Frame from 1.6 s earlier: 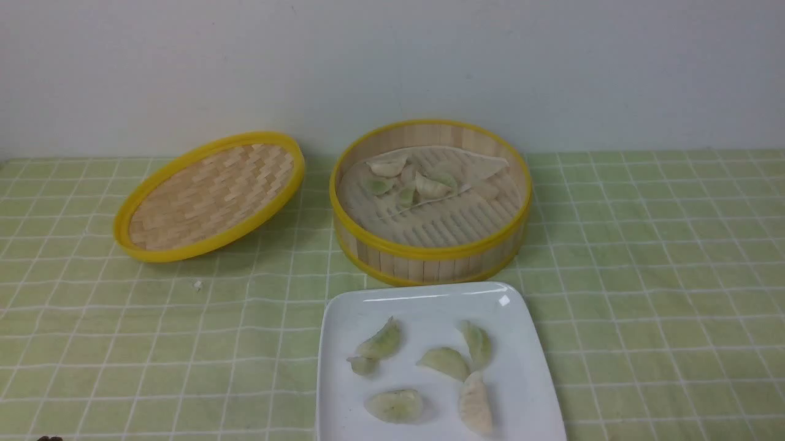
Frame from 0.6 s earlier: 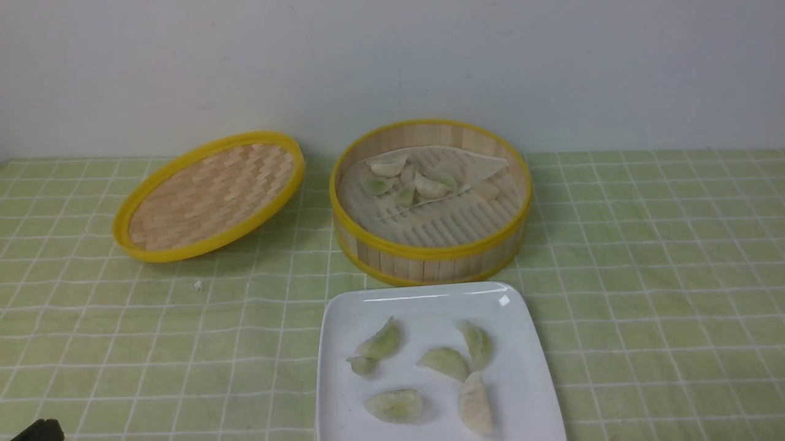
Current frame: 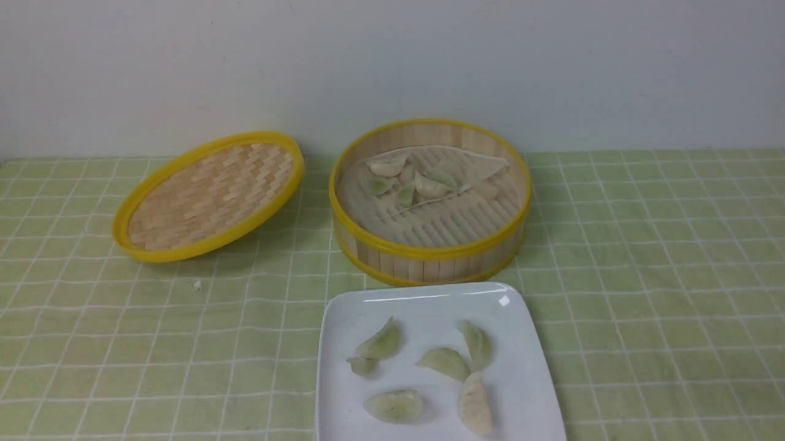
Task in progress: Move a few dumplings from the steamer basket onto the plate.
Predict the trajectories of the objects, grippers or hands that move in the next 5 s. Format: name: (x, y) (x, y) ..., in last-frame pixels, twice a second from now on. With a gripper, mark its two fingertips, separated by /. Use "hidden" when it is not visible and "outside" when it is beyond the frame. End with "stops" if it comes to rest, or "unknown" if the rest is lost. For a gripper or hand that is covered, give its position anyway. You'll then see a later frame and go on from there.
green dumpling: (406, 196) (406, 196) (406, 196) (406, 196) hidden hidden (383, 219) (365, 365) (363, 433) stops
pink dumpling: (485, 190) (485, 190) (485, 190) (485, 190) (485, 190) (472, 197) (465, 201) stops
robot's left gripper: outside (118, 212)/(118, 212) (305, 159)/(305, 159) (397, 172)/(410, 181) (400, 184)/(421, 202) (384, 160)/(394, 167) (374, 172)/(385, 179) (354, 359)/(366, 368) (379, 429)/outside (357, 363)/(370, 369) (269, 296)/(269, 296)
robot's right gripper: outside outside outside outside outside outside outside outside outside (650, 195)/(650, 195) (506, 152)/(512, 149)

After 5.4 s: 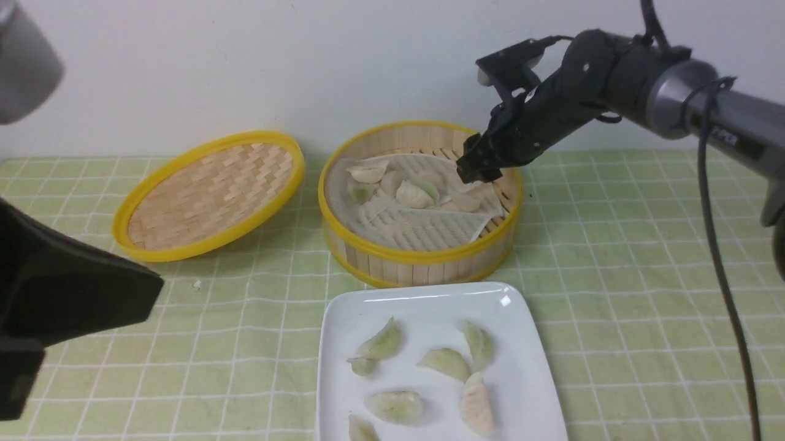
pink dumpling: (465, 201) (465, 201) (534, 77) (539, 266) (533, 384) (510, 398) stops
robot's left gripper: (150, 296)/(150, 296) (62, 269)/(62, 269) (61, 269)/(61, 269) (73, 276)/(73, 276) (82, 281)/(82, 281) (85, 283)/(85, 283) (102, 227)/(102, 227) (39, 229)/(39, 229) (22, 362)/(22, 362) (57, 382)/(57, 382) (48, 431)/(48, 431)
robot's right gripper: (463, 175)/(487, 163) (459, 200)/(468, 195) (515, 76)/(529, 69) (561, 274)/(575, 267) (508, 383)/(529, 370) (557, 264)/(575, 254) outside outside stops

